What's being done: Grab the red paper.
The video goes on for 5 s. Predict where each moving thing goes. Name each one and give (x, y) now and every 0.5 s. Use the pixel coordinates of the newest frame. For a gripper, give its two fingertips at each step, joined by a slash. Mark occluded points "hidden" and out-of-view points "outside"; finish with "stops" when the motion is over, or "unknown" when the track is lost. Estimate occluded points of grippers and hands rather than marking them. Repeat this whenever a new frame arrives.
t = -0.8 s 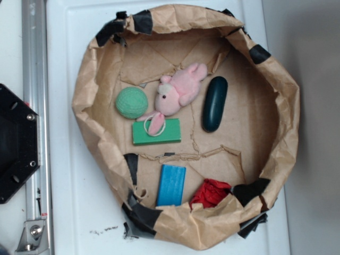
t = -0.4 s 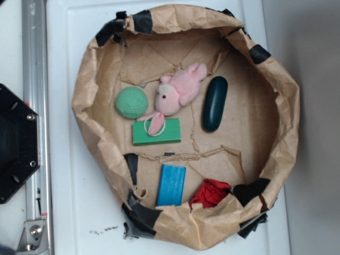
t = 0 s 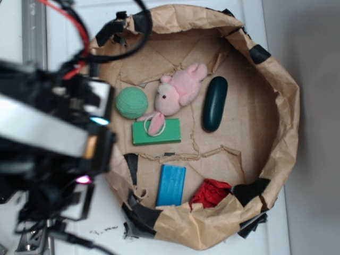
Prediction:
crumpled red paper: (210, 195) (210, 195) (210, 195) (210, 197) (209, 198) (209, 198) (215, 199) (231, 200) (229, 170) (197, 124) (167, 92)
black robot gripper: (103, 100)/(83, 201) (171, 81)/(151, 161) (195, 106)/(166, 185) (204, 127)/(172, 198) (213, 142)/(179, 207) (220, 147)/(186, 208) (228, 160)/(200, 207) (236, 185)/(225, 205) (231, 158)/(222, 175) (197, 111)/(188, 129) (166, 80)/(159, 99)

